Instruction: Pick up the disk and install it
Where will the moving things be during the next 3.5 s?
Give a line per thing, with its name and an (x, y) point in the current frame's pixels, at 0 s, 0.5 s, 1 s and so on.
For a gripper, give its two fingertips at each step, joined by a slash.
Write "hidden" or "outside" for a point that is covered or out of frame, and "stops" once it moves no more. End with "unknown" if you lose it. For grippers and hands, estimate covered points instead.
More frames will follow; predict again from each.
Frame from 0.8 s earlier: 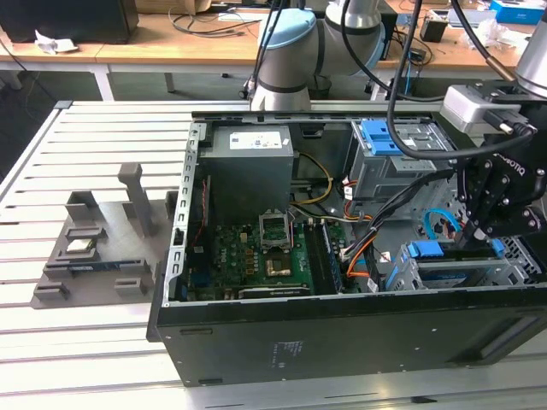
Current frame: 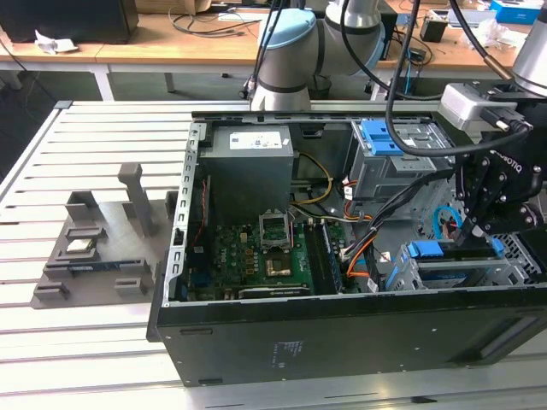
gripper: (469, 242)/(469, 243) (467, 239)/(467, 240) (464, 236)/(465, 236) (464, 235)/(464, 235) (461, 231)/(468, 239) (469, 216)/(476, 224) (482, 201)/(482, 202) (488, 190)/(489, 190)

